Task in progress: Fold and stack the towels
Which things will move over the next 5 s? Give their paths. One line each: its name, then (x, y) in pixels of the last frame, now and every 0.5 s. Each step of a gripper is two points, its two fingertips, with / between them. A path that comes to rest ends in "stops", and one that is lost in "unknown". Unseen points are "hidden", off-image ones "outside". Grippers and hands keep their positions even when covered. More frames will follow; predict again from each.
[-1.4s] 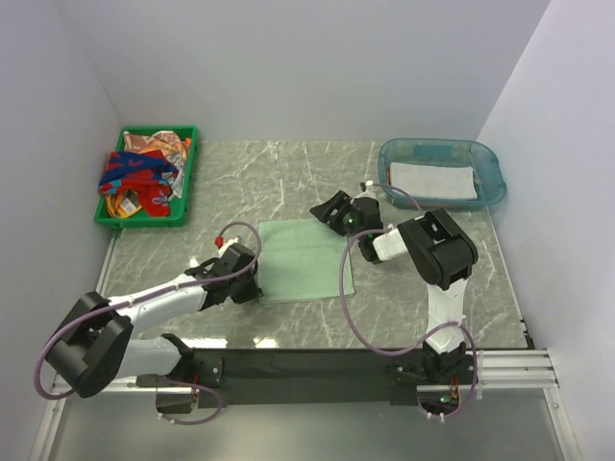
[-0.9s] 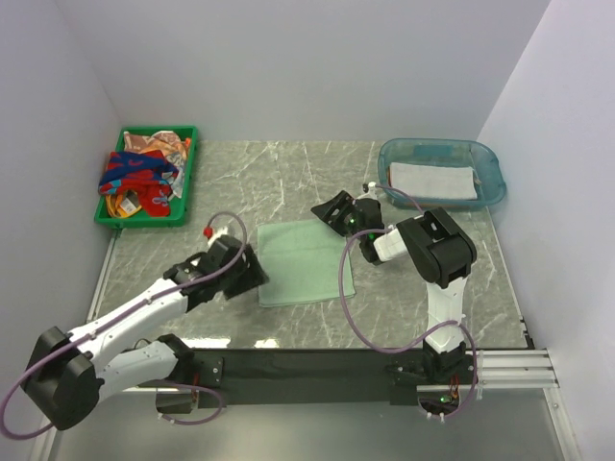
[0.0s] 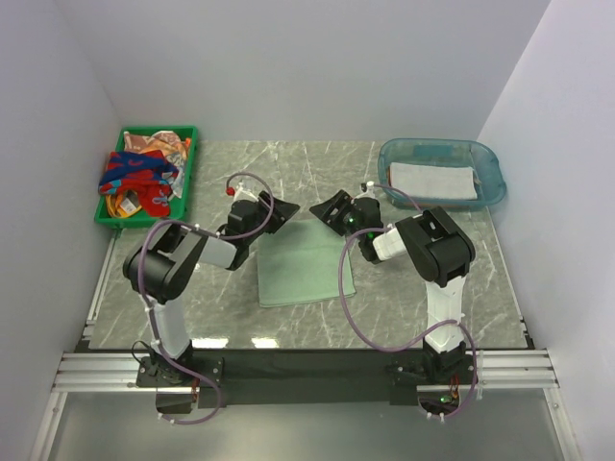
light green towel: (305, 262) (304, 262) (303, 262) (303, 262) (302, 262) (301, 261) (299, 271) (299, 274) (299, 274) (302, 276) (305, 278)
robot's left gripper: (292, 214)/(299, 207) (279, 225)/(285, 218) (266, 227)/(271, 219) (266, 227)/(271, 219) (265, 221)/(278, 210) (240, 213)/(261, 201) (218, 249)/(242, 237) (232, 224)/(260, 220) (243, 257)/(265, 251) (255, 289)/(272, 282) (254, 298)/(273, 290)
robot's right gripper: (311, 209)/(322, 218) (311, 209)/(322, 218) (312, 208)/(323, 218) (323, 207)/(332, 217) (329, 199)/(344, 207) (309, 237)/(322, 236) (307, 275)/(320, 272) (321, 234)/(336, 229) (338, 235)/(351, 232) stops

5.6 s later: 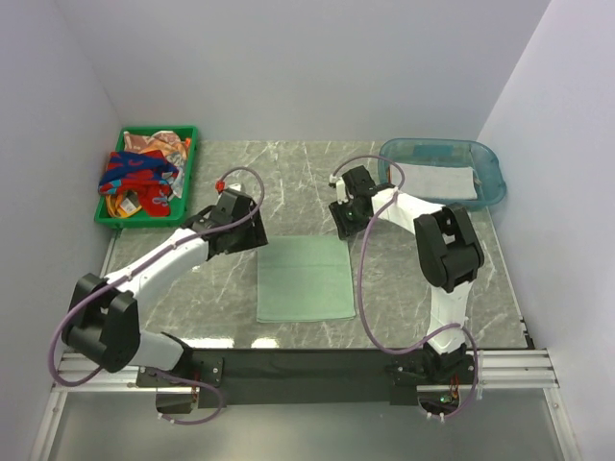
light green towel: (305, 279) (305, 279) (305, 279) (305, 279) (302, 274) (298, 269) (296, 255) (296, 243) (297, 248) (297, 257) (297, 259)
robot's left gripper: (244, 246)/(265, 240) (245, 236)/(268, 233) (250, 238)/(267, 239) (255, 238)/(268, 240) (265, 239)/(267, 240) (263, 235)/(263, 235) (255, 214)/(255, 214) (252, 202)/(252, 202) (251, 214)/(251, 214) (250, 234)/(250, 234) (249, 243)/(249, 243)
robot's right gripper: (340, 238)/(350, 234) (340, 238)/(340, 238) (341, 238)/(341, 238) (340, 238)/(340, 238) (340, 238)/(340, 238) (341, 236)/(341, 236) (335, 209)/(335, 209) (339, 204)/(339, 204) (341, 213)/(341, 213) (342, 231)/(342, 231) (343, 237)/(343, 237)

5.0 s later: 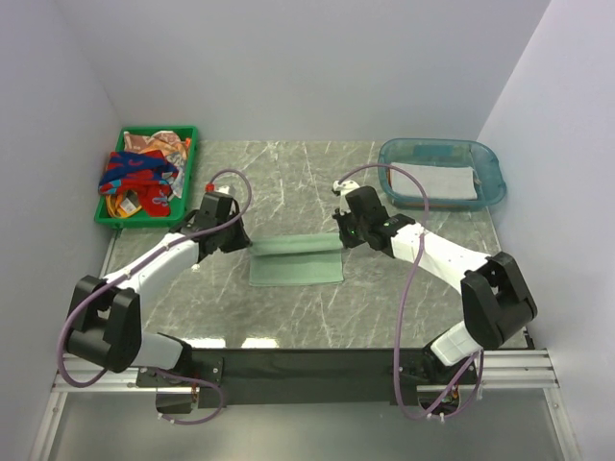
robot's left gripper: (249, 243)/(249, 243) (246, 257)/(246, 257) (240, 268)/(250, 264) (246, 255)/(263, 249) (261, 284)/(268, 282) (252, 278)/(273, 267) (268, 238)/(284, 227) (263, 258)/(275, 247) (261, 262)/(270, 250) stops
robot's right gripper: (343, 237)/(343, 237) (340, 251)/(340, 251) (339, 266)/(343, 265) (336, 250)/(341, 249) (335, 277)/(338, 277) (325, 255)/(339, 256) (290, 230)/(303, 234) (295, 240)/(306, 250) (316, 233)/(324, 245) (288, 217)/(300, 226) (302, 229)/(313, 241)

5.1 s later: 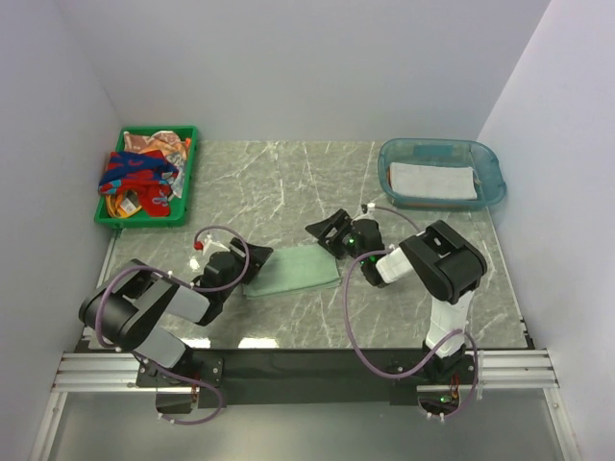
robot's left gripper: (261, 261)/(271, 249) (258, 240)/(272, 228) (252, 282)/(260, 273) (241, 271)/(257, 256) (300, 249)/(329, 245) (325, 274)/(346, 278) (334, 276)/(334, 276) (328, 279)/(328, 279) (331, 277)/(332, 277) (334, 276)/(334, 276) (324, 274)/(350, 279)
robot's right gripper: (308, 227)/(319, 239) (309, 224)/(320, 234) (310, 266)/(321, 274) (326, 252)/(338, 261) (372, 232)/(397, 243) (386, 244)/(413, 255) (376, 250)/(402, 260) (339, 254)/(356, 269) (322, 254)/(333, 271) (314, 257)/(323, 270) (320, 264)/(320, 264)

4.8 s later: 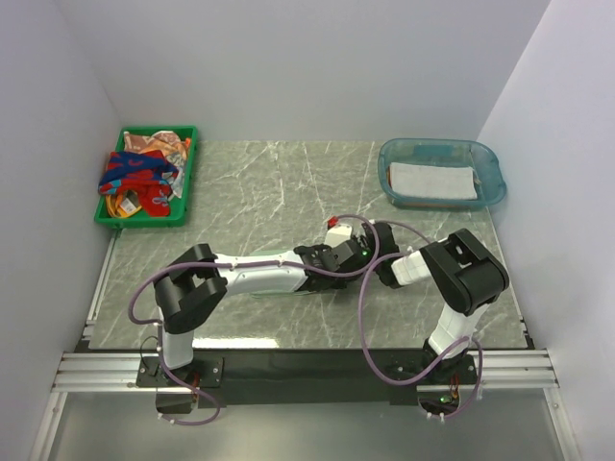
light green towel: (298, 271) (306, 249) (344, 217) (381, 185) (403, 168) (411, 167) (416, 169) (420, 170) (422, 171) stops
robot's left gripper: (332, 276)/(340, 278) (294, 253)/(327, 252) (204, 230)/(236, 220) (197, 242)/(228, 233) (195, 246)/(227, 237) (196, 247)/(227, 238) stops
robot's right gripper: (320, 267)/(320, 267) (329, 234)/(329, 234) (367, 167)/(367, 167) (412, 163)/(412, 163) (432, 158)/(432, 158) (436, 163)/(436, 163) (441, 167)/(441, 167) (442, 165)/(442, 165) (445, 162)/(445, 162) (448, 160)/(448, 160) (449, 163)/(450, 164)

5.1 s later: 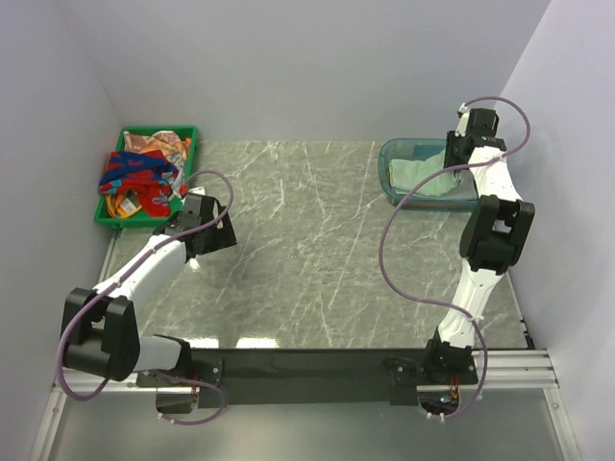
red and blue patterned towel: (140, 179) (140, 179) (140, 179) (140, 179) (141, 179) (142, 179) (143, 179) (150, 178) (224, 161) (286, 189) (303, 222)
robot's left gripper: (199, 250)/(230, 241) (200, 249)/(231, 241) (198, 243)/(230, 234) (197, 240)/(228, 230) (190, 210)/(222, 196) (130, 196)/(151, 172) (128, 182)/(129, 180) (141, 168)/(141, 168) (208, 113)/(208, 113) (271, 271)/(291, 268) (260, 260)/(286, 255)
robot's right gripper: (446, 166)/(456, 166) (464, 161)/(483, 167) (415, 161)/(415, 161) (388, 185)/(389, 185) (405, 139)/(425, 146) (394, 202)/(416, 206) (381, 204)/(404, 206) (385, 203)/(408, 204) (380, 210)/(404, 210) (364, 228)/(388, 227) (365, 252)/(387, 256)

